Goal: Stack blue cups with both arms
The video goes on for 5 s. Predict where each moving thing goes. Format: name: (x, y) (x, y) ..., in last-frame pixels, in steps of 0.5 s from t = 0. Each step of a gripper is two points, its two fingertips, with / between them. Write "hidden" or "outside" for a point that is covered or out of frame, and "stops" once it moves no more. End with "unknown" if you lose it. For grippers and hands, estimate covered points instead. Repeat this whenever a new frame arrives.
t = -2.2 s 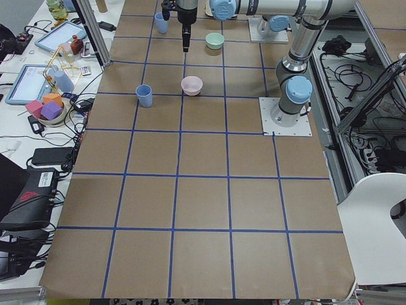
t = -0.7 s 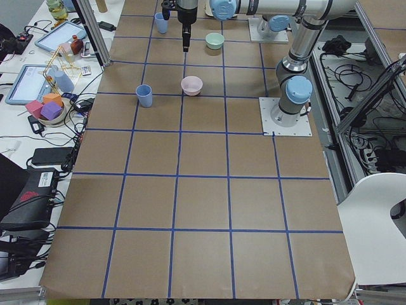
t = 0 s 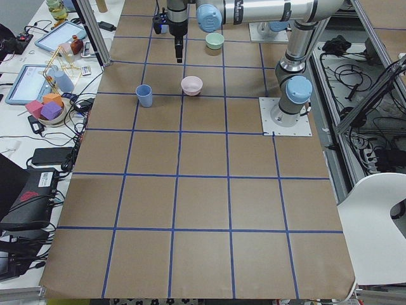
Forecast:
blue cup: (145, 96) (145, 96) (145, 95) (151, 84) (157, 73) (162, 62) (165, 60) (167, 59) stops
right gripper: (180, 63)/(180, 60) (162, 78)/(162, 74) (146, 91)/(146, 87) (151, 78)/(152, 75) (157, 66)/(157, 63) (162, 54)/(162, 51) (165, 53)/(165, 51) (167, 52)/(167, 50) (171, 51)/(171, 49) (176, 50)/(176, 47) (182, 48)/(182, 46)

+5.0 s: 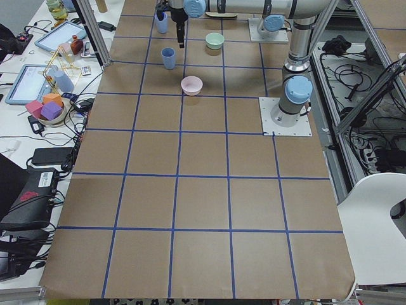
blue cup: (161, 23) (161, 23) (161, 23) (161, 23) (160, 21) (160, 23) (164, 33) (167, 41) (167, 44) (167, 48) (167, 51)
right gripper: (181, 48)/(181, 46) (189, 49)/(189, 46) stops
left gripper: outside (160, 16)/(160, 13) (161, 17)/(161, 14) (161, 18)/(161, 16) (159, 16)/(159, 14) (159, 18)/(159, 16) (164, 28)/(164, 26) (168, 35)/(168, 33) (168, 38)/(168, 36) (166, 38)/(167, 34) (163, 38)/(166, 32)

